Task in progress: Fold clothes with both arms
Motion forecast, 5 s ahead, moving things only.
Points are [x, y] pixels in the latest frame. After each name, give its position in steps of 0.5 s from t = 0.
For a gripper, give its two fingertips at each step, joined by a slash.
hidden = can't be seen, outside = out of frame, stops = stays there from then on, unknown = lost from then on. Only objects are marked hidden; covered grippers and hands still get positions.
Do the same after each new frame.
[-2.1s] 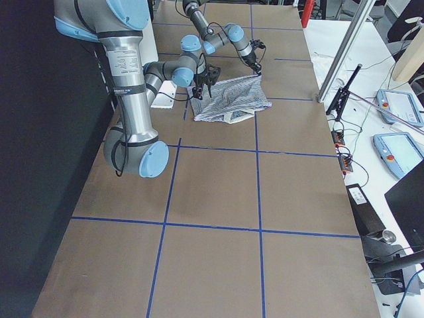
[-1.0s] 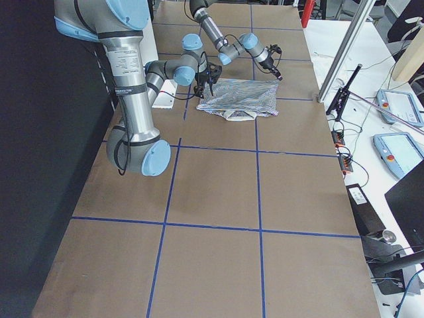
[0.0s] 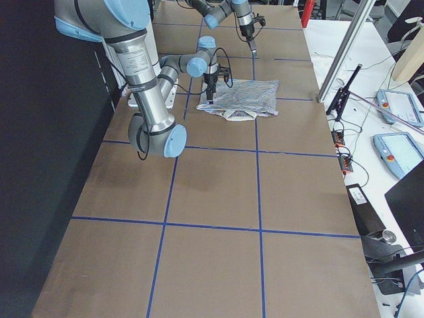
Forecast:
robot's right gripper: [213, 94]/[211, 104] [206, 98]/[204, 107] [203, 104]/[201, 112] [201, 106]/[199, 114] [202, 110]/[200, 117] [202, 114]/[201, 122] [216, 102]/[216, 110] [225, 102]/[225, 110] [223, 107]/[223, 114] [222, 109]/[222, 116] [222, 116]/[223, 123]

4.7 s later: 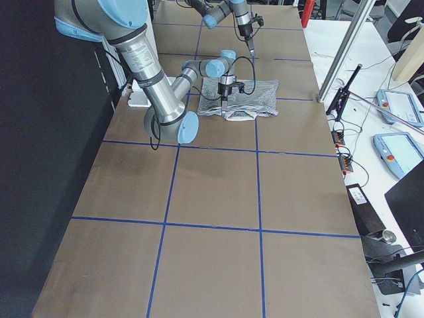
robot's left gripper: [251, 52]/[253, 57] [251, 52]/[253, 57] [251, 52]/[253, 57] [250, 53]/[252, 58] [250, 53]/[252, 58] [250, 54]/[252, 59] [250, 55]/[251, 59] [250, 55]/[251, 59] [249, 55]/[251, 59] [243, 53]/[245, 57] [218, 64]/[224, 68]
robot's right gripper: [222, 111]/[223, 117] [222, 121]/[223, 128] [232, 108]/[234, 116] [246, 99]/[248, 107] [247, 104]/[249, 111] [246, 108]/[248, 114] [246, 112]/[249, 118] [251, 124]/[255, 131] [255, 131]/[260, 138] [258, 115]/[262, 124] [246, 103]/[249, 114]

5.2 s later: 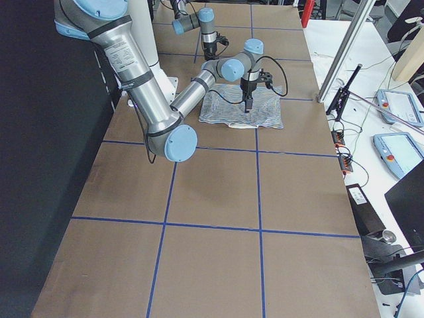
robot's left gripper: [210, 70]/[216, 75] [206, 78]/[213, 83] [206, 79]/[213, 85] [206, 81]/[213, 87] [205, 82]/[211, 88] [204, 83]/[210, 88] [205, 84]/[210, 88] [206, 85]/[209, 88] [207, 86]/[208, 87] stops
robot's right gripper: [244, 101]/[246, 113] [243, 97]/[244, 109] [243, 97]/[244, 109] [243, 97]/[244, 109] [243, 97]/[244, 109] [243, 97]/[244, 109] [243, 97]/[244, 109] [243, 97]/[244, 109] [243, 97]/[244, 109] [238, 94]/[236, 107] [225, 89]/[219, 100]

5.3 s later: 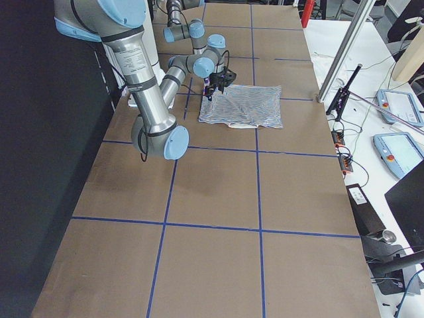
robot's right gripper: [220, 91]/[211, 100] [217, 101]/[208, 109] [219, 106]/[209, 115] [217, 109]/[207, 118] [215, 112]/[206, 120] [214, 112]/[206, 120] [213, 114]/[207, 120] [213, 113]/[207, 119] [212, 113]/[208, 118] [211, 115]/[210, 116] [211, 110]/[210, 111]

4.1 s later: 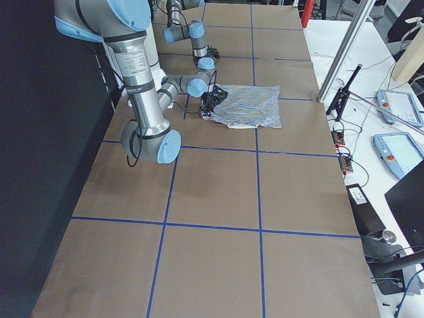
robot's left gripper: [206, 84]/[206, 84] [206, 84]/[206, 84] [204, 82]/[204, 82] [191, 74]/[191, 74] [198, 69]/[198, 70] [221, 65]/[222, 66] [232, 74]/[232, 74] [239, 72]/[239, 73] [269, 65]/[276, 68] [269, 60]/[277, 64] [256, 49]/[260, 52]
robot's right gripper: [212, 114]/[209, 117] [211, 115]/[210, 115] [211, 108]/[210, 108] [202, 96]/[201, 97] [209, 94]/[208, 94] [229, 96]/[229, 97] [243, 100]/[243, 101] [252, 102]/[251, 103] [276, 102]/[271, 109] [286, 101]/[279, 113] [284, 112]/[281, 125]

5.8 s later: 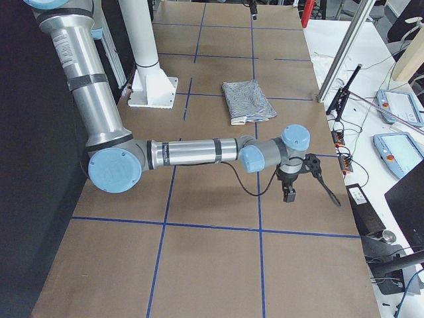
robot's left gripper: [256, 15]/[255, 21] outside/[256, 3] outside outside outside outside stops
robot's right gripper: [279, 182]/[284, 202] [252, 206]/[256, 230] [228, 191]/[230, 216] [223, 195]/[224, 219] [219, 203]/[217, 227] [220, 205]/[219, 229] [222, 203]/[221, 227] [224, 202]/[223, 226] [227, 200]/[225, 224] [228, 201]/[226, 224] [230, 204]/[229, 228]

